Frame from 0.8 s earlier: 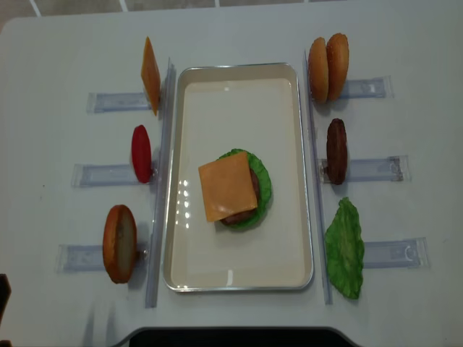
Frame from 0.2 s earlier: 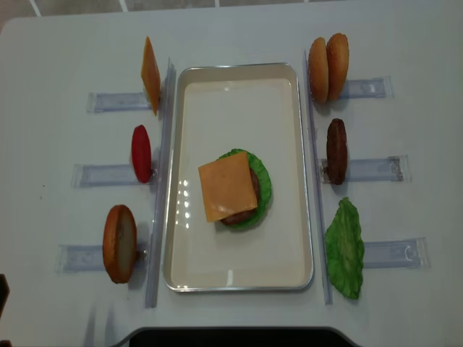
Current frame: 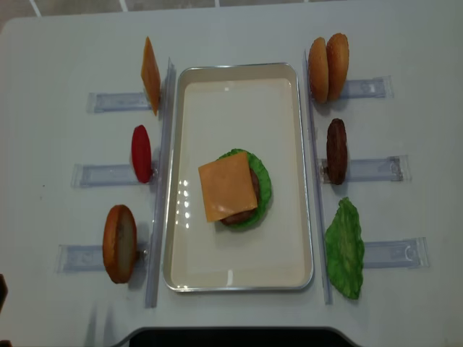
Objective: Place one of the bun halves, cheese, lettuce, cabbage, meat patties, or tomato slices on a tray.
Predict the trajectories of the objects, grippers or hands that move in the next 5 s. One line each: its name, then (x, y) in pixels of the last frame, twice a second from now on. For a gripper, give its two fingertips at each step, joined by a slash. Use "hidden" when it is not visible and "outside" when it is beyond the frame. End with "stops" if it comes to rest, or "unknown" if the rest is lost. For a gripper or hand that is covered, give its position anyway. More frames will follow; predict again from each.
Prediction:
sesame top bun half: (319, 70) (319, 70) (319, 70) (319, 70) (319, 70) (319, 70) (319, 70) (319, 70) (314, 61) (289, 68) (229, 143)
right black gripper: outside outside outside (442, 27)/(462, 23) (352, 37)/(376, 32) (310, 41)/(337, 35) (303, 57)/(331, 51) (304, 71)/(328, 66) (303, 64)/(323, 59) (279, 67)/(302, 62) (219, 143)/(247, 138)

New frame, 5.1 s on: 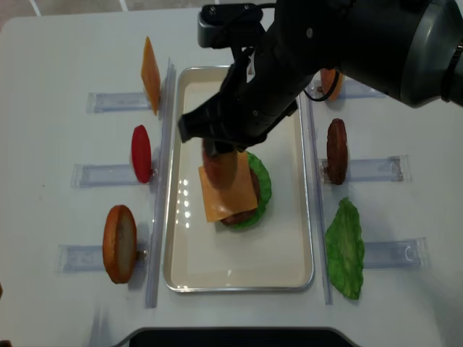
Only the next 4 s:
sesame top bun half: (220, 155) (219, 163) (220, 170) (220, 172) (221, 175) (225, 176) (230, 176) stops
right black gripper: (210, 155)/(239, 150) (213, 160)/(234, 161) (215, 165)/(232, 169) (216, 168)/(233, 172) (218, 172)/(234, 176) (295, 137)/(309, 139) (388, 96)/(399, 94) (454, 66)/(462, 61) outside

